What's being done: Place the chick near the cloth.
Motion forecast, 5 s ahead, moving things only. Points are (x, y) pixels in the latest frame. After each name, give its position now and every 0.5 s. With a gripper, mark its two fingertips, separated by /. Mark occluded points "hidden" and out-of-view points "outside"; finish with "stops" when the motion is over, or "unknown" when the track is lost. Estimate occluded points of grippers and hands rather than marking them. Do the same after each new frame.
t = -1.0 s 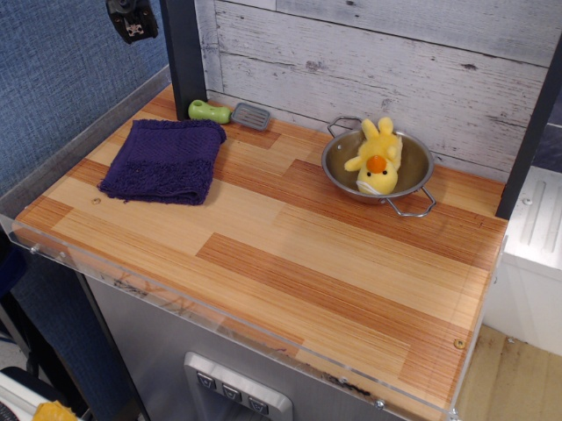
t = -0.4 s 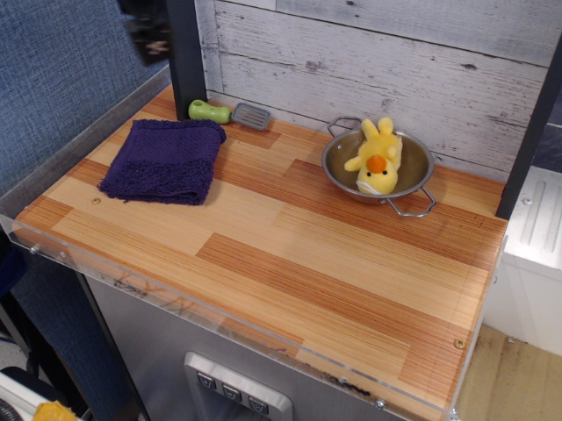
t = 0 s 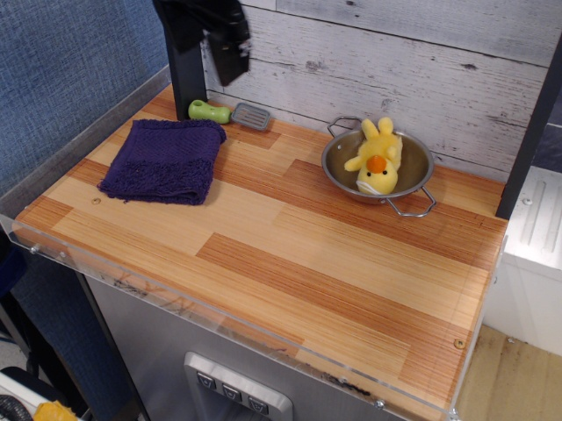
yellow plush chick: (377, 159) (377, 159) (377, 159) (377, 160) (377, 167) (371, 166) (385, 101) (367, 42) (193, 64) (183, 127) (186, 176)
black robot gripper: (184, 50)/(229, 82) (251, 95)/(313, 102) (334, 121)/(394, 130) (365, 154)/(422, 166) (361, 171)/(402, 182) (357, 171)/(387, 185) (373, 108)/(401, 122) (357, 49)/(383, 64) (185, 60)/(210, 79) (175, 126)/(194, 147) (177, 175)/(189, 197)

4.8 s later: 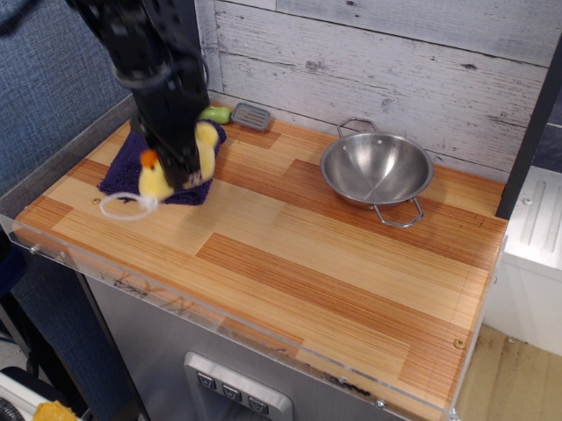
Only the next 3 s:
yellow plush chick: (177, 165) (195, 187) stops
purple cloth: (164, 162) (159, 158) (158, 152) stops
black robot gripper: (169, 166)/(184, 188) (186, 183)/(195, 208) (191, 176)/(197, 214) (195, 155)/(200, 200) (205, 68)/(212, 105) (210, 11)/(216, 24) (211, 0)/(217, 8)

